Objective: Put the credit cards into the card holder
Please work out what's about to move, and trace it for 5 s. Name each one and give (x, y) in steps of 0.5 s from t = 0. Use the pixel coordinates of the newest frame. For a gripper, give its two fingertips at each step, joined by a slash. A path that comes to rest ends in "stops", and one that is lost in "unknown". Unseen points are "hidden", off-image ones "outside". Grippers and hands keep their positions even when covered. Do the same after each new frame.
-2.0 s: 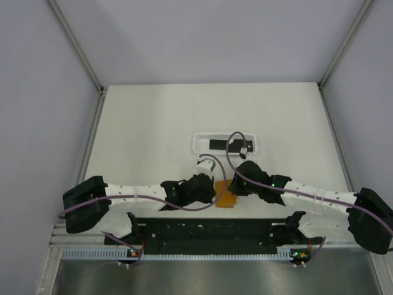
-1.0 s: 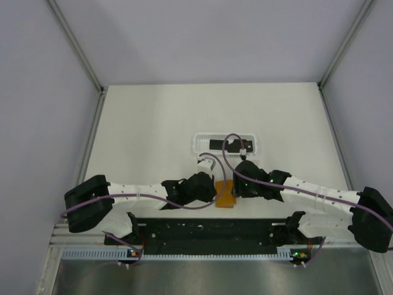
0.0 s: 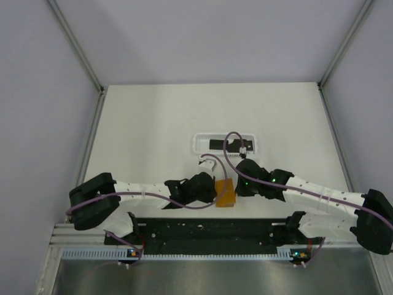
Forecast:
robot's right gripper: (237, 190)/(237, 190) (228, 191)/(228, 191) (223, 190)/(226, 190) (220, 189)/(225, 189) (220, 189)/(221, 189) (228, 182)/(230, 182) (228, 190)/(229, 190) (226, 192)/(228, 192) (225, 192)/(227, 192) (222, 190)/(224, 190) (219, 188)/(221, 188)

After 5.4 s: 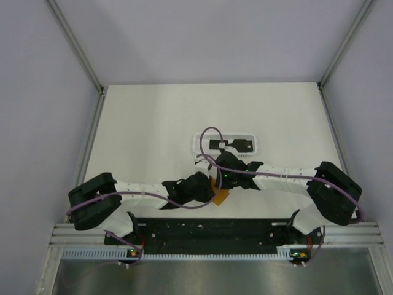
robot's left gripper: (213, 193)/(213, 193) (212, 193)/(212, 193) (203, 187)/(203, 187) (201, 192)/(201, 192) stops
robot's right gripper: (216, 186)/(217, 186) (211, 185)/(211, 185) (210, 185)/(211, 185) (210, 185)/(210, 185) (211, 186)/(211, 186) (215, 190)/(218, 190) (222, 193)/(226, 192) (221, 190)/(225, 190) (216, 191)/(220, 191) (214, 191)/(218, 191) (213, 190)/(215, 190)

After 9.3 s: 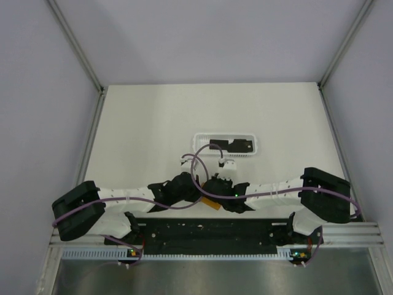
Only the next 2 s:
orange card holder: (212, 196) (210, 197) (210, 199) (211, 203) (212, 204)
robot's left gripper: (203, 192)/(203, 192) (202, 193)/(202, 193) (202, 193)/(202, 193) (198, 192)/(198, 192) (174, 177)/(193, 178)
robot's right gripper: (213, 189)/(213, 189) (212, 192)/(212, 192) (212, 194)/(212, 194) (222, 197)/(225, 197) (222, 189)/(234, 187)

